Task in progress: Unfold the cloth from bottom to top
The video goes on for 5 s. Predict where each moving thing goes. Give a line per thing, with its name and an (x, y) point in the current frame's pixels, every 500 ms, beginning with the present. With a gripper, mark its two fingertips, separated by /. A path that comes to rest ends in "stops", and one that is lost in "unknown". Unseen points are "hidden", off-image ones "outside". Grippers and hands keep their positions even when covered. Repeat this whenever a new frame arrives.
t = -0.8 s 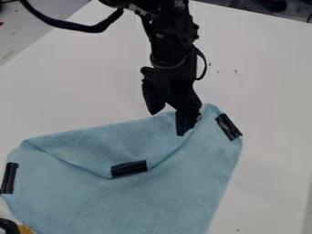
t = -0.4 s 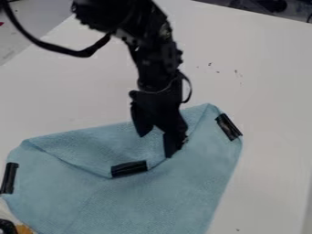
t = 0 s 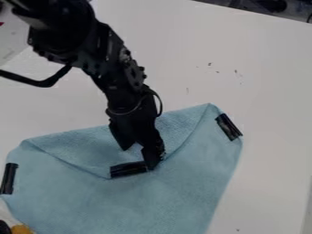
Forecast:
light blue cloth: (123, 179) (120, 180) (119, 181) (119, 181) (119, 181) (119, 181) (120, 181) (121, 178) (122, 172) (122, 163) (123, 154)
black gripper: (125, 149)/(151, 169) (124, 145)/(150, 167) (123, 151)/(147, 172) (123, 167)/(143, 184) (122, 165)/(147, 184) (124, 167)/(144, 183) (132, 172)/(138, 175) (137, 136)/(143, 138) (137, 108)/(143, 110) (129, 94)/(134, 96) (121, 79)/(126, 81)

